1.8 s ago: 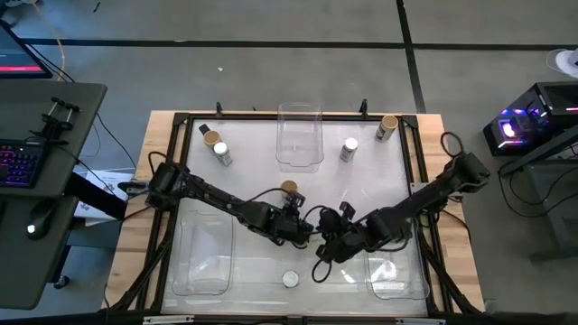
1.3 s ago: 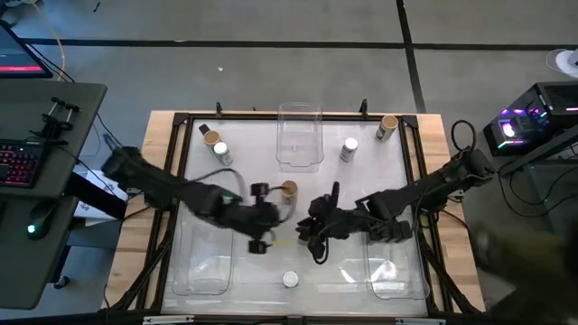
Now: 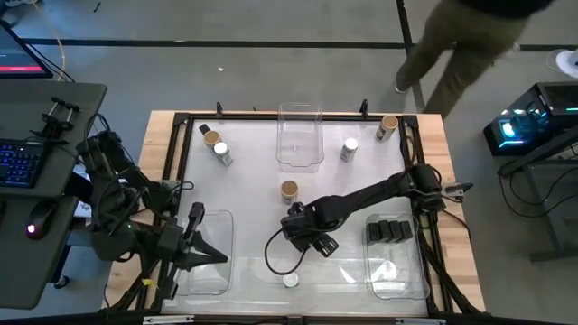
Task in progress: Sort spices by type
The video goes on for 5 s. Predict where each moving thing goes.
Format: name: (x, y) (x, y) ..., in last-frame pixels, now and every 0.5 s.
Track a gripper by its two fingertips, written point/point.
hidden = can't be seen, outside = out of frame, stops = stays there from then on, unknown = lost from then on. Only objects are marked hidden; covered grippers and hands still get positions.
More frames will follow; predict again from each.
robot's left gripper: (227, 260)/(227, 260) (227, 260)/(227, 260) (241, 229)/(241, 229) (253, 226)/(253, 226) (258, 217)/(258, 217) (259, 214)/(259, 214) (259, 214)/(259, 214) (259, 214)/(259, 214) (258, 213)/(258, 213) (258, 213)/(258, 213) (244, 214)/(244, 214)
robot's right gripper: (312, 242)/(301, 228) (308, 236)/(304, 230) (320, 239)/(318, 231) (387, 245)/(390, 238) (406, 257)/(414, 254) (405, 246)/(413, 244) (406, 246)/(416, 244) (405, 249)/(418, 245) (396, 245)/(407, 242) (391, 248)/(392, 248) (333, 220)/(333, 220)

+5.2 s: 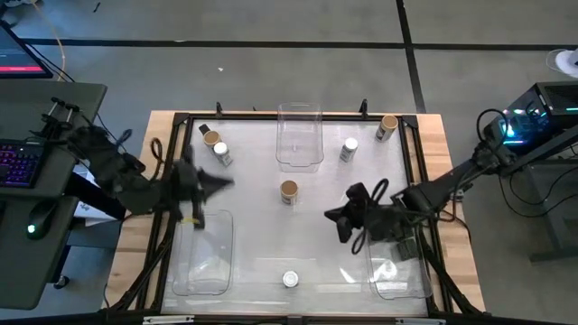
dark green spice box: (206, 132) hidden hidden (206, 132) (206, 132) (206, 132) (206, 132) (206, 132) (212, 128) (224, 127) (230, 129)
robot's left gripper: (234, 179)/(234, 179) (209, 128)/(209, 128) (215, 105)/(215, 105) (202, 112)/(204, 112) (202, 124)/(203, 124) (206, 128)/(206, 128) (205, 127)/(205, 127) (204, 132)/(204, 132) (209, 123)/(209, 123) (227, 119)/(227, 119) (234, 121)/(234, 121)
robot's right gripper: (324, 214)/(324, 214) (318, 191)/(318, 191) (315, 178)/(315, 178) (321, 163)/(322, 163) (326, 155)/(326, 155) (325, 159)/(325, 159) (323, 166)/(323, 166) stops

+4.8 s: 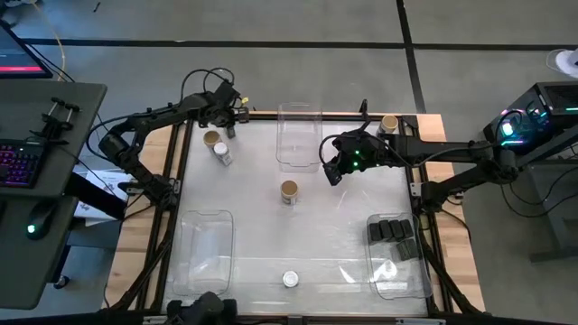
dark green spice box: (229, 129) (230, 129) (230, 129) (230, 129) (232, 131) (235, 134) hidden hidden (268, 228) (273, 228) (272, 228)
robot's left gripper: (231, 122)/(231, 122) (226, 117)/(226, 117) (228, 114)/(228, 114) (224, 115)/(224, 115) (229, 120)/(229, 120) (233, 125)/(233, 125) (248, 143)/(248, 143) (257, 192)/(257, 192) (278, 220)/(278, 220) (268, 213)/(268, 213) (264, 213)/(264, 213)
robot's right gripper: (323, 167)/(323, 167) (323, 167)/(323, 167) (323, 167)/(323, 167) (323, 167)/(323, 167) (323, 167)/(323, 166) (323, 167)/(323, 166) (323, 167)/(323, 166) (324, 167)/(324, 167) (324, 167)/(324, 167) (324, 170)/(324, 170) (318, 201)/(318, 201)

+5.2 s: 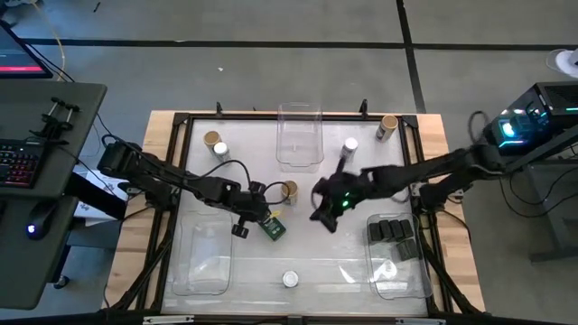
dark green spice box: (272, 227) (273, 228) (274, 228) (276, 230) (280, 235) (282, 238) stops
robot's left gripper: (262, 215)/(262, 215) (260, 214)/(260, 214) (263, 217)/(263, 217) (268, 218)/(268, 218) (274, 224)/(274, 224) (274, 230)/(274, 230) (274, 227)/(274, 227) (279, 230)/(279, 230) (282, 230)/(282, 230) (272, 221)/(272, 221) (270, 244)/(270, 244)
robot's right gripper: (310, 218)/(310, 218) (290, 239)/(290, 239) (290, 242)/(290, 242) (287, 233)/(287, 232) (292, 242)/(292, 242) (292, 244)/(292, 244) (285, 244)/(285, 243) (280, 235)/(280, 235) (279, 232)/(279, 232) (285, 225)/(285, 224) (285, 225)/(285, 225)

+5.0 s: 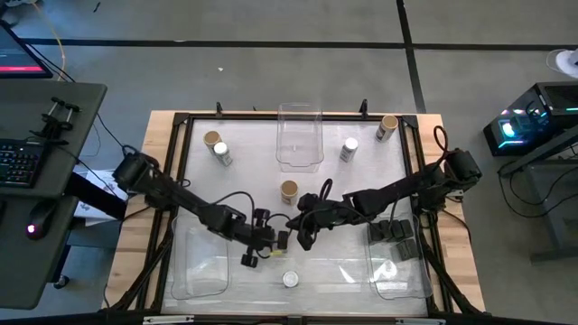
dark green spice box: (283, 241) (285, 241) (308, 237) (308, 238) (309, 238) hidden hidden hidden hidden hidden hidden
robot's left gripper: (270, 244)/(270, 244) (280, 247)/(280, 247) (303, 247)/(303, 247) (287, 230)/(287, 230) (255, 183)/(255, 183) (246, 169)/(246, 169) (246, 170)/(246, 170) (247, 162)/(247, 162) (249, 151)/(249, 151) stops
robot's right gripper: (285, 225)/(285, 225) (298, 230)/(298, 230) (307, 233)/(307, 233) (303, 232)/(303, 232) (309, 244)/(312, 231) (304, 240)/(309, 224) (306, 245)/(313, 232) (303, 238)/(306, 232) (360, 228)/(365, 222) (395, 260)/(402, 257) (393, 250)/(401, 247)

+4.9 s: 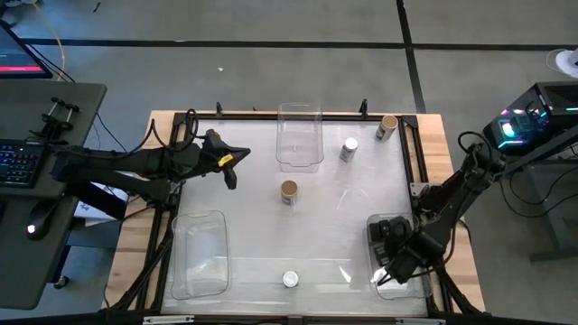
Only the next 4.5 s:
robot's left gripper: (250, 150)/(250, 150) (250, 150)/(250, 150) (250, 150)/(250, 150) (250, 150)/(250, 150) (250, 151)/(250, 151) (250, 152)/(250, 152) (249, 153)/(249, 153) (249, 153)/(249, 153) (249, 153)/(249, 153) (253, 172)/(253, 172)
robot's right gripper: (392, 251)/(400, 248) (391, 249)/(404, 245) (392, 247)/(406, 242) (389, 258)/(389, 258) (393, 249)/(393, 249) (394, 241)/(394, 241) (388, 254)/(388, 254) (392, 243)/(392, 243) (384, 239)/(384, 239) (322, 218)/(322, 218)

